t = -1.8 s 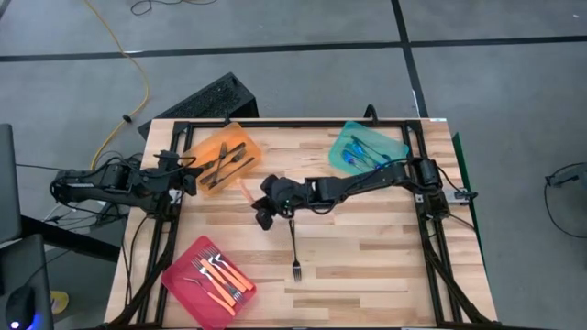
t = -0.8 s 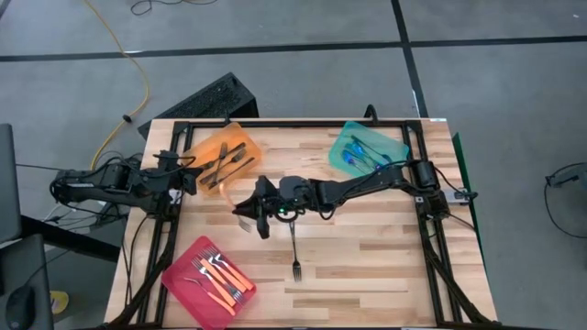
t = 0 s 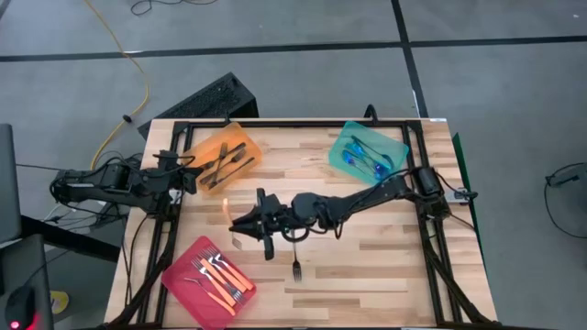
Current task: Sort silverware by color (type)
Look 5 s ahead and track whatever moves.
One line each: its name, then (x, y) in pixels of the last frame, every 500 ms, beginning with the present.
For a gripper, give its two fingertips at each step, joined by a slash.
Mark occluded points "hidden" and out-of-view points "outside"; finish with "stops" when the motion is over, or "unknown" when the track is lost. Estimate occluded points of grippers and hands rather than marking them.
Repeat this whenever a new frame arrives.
orange-handled fork: (231, 225) (226, 236) (207, 254) (202, 265) (212, 267) (213, 268) (214, 268) (215, 269) (217, 271) (219, 270) (220, 265)
robot's right gripper: (229, 228)/(228, 225) (226, 239)/(226, 236) (204, 259)/(204, 256) (200, 269)/(201, 267) (212, 272)/(213, 269) (211, 274)/(212, 271) (213, 268)/(214, 266) (216, 273)/(217, 271) (218, 274)/(219, 272) (220, 272)/(221, 270) (220, 267)/(221, 265)

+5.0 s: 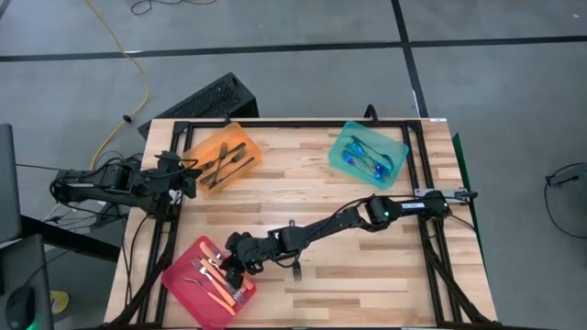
orange-handled fork: (220, 265) (221, 265) (221, 264) (220, 264) (217, 276) stops
robot's right gripper: (220, 267)/(221, 265) (221, 267)/(222, 265) (221, 266)/(223, 264) (220, 266)/(221, 263) (219, 266)/(222, 261) (216, 255)/(219, 250) (281, 229)/(287, 224) (306, 257)/(313, 254) (294, 261)/(304, 256) stops

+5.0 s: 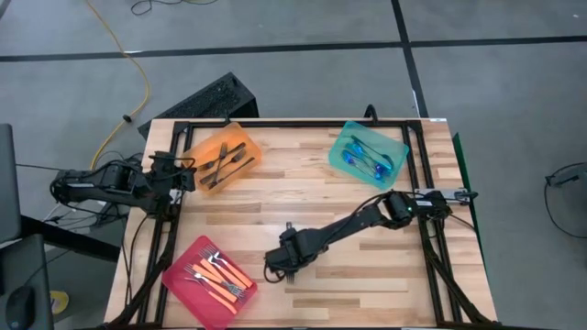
black fork: (290, 253) (288, 253) (288, 254) (286, 256) (285, 257) (286, 257) (280, 252) (268, 242) (257, 230) (246, 208) (233, 181)
robot's right gripper: (294, 262)/(304, 256) (290, 261)/(298, 256) (284, 257)/(292, 252) (284, 266)/(292, 261) (289, 264)/(295, 260) (292, 263)/(293, 263) (289, 260)/(289, 259) (276, 251)/(277, 251) (263, 236)/(264, 235) (259, 215)/(260, 215) (240, 187)/(240, 186)

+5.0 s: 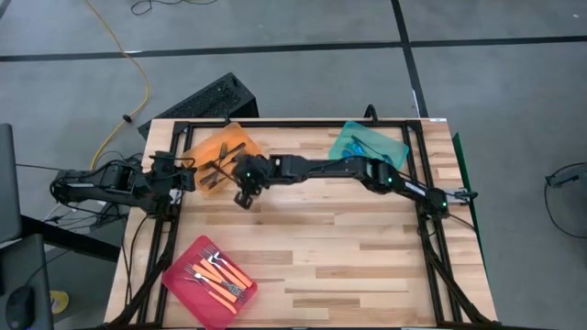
black fork: (233, 181) (217, 159) (216, 147) (216, 139) (222, 151) (227, 151) (227, 163) (230, 168) (231, 167) (232, 158) (228, 142)
robot's right gripper: (240, 187)/(240, 186) (222, 161)/(222, 161) (214, 146)/(214, 145) (215, 138)/(215, 137) (223, 151)/(223, 151) (228, 153)/(228, 152) (234, 163)/(234, 162) (234, 164)/(234, 163) (234, 164)/(234, 164) (234, 158)/(234, 158) (232, 144)/(232, 144)

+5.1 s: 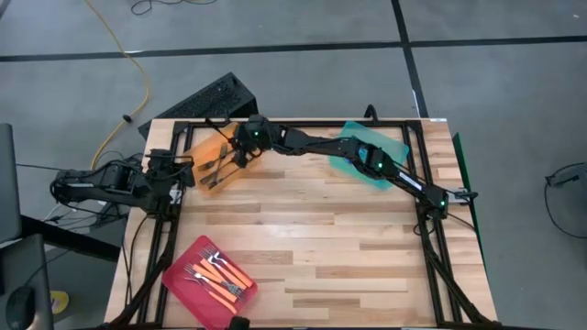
black fork: (227, 138) (215, 145) (216, 142) (219, 149) (221, 154) (227, 158) stops
robot's right gripper: (230, 142)/(230, 141) (216, 146)/(216, 146) (214, 147)/(214, 147) (217, 150)/(217, 150) (222, 155)/(222, 154) (228, 157)/(228, 156) (227, 163)/(227, 162) (227, 165)/(226, 164) (228, 164)/(227, 161) (228, 163)/(227, 157) (225, 149)/(225, 142)

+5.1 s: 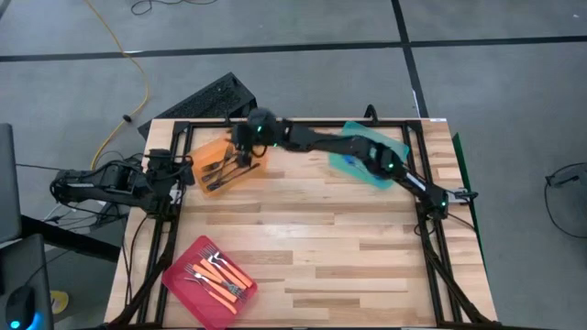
robot's left gripper: (192, 162)/(192, 162) (195, 151)/(195, 151) (197, 150)/(197, 150) (184, 141)/(184, 141) (160, 137)/(160, 137) (159, 137)/(159, 137) (176, 147)/(176, 147) (201, 167)/(201, 167) (222, 187)/(222, 187) (227, 206)/(227, 206) (227, 202)/(227, 202)
robot's right gripper: (224, 142)/(226, 134) (260, 106)/(262, 97) (303, 127)/(304, 118) (324, 136)/(325, 128) (355, 145)/(357, 138) (420, 126)/(422, 119) (393, 149)/(395, 144) (375, 169)/(377, 163) (373, 171)/(375, 166) (368, 178)/(371, 172) (368, 178)/(370, 173)

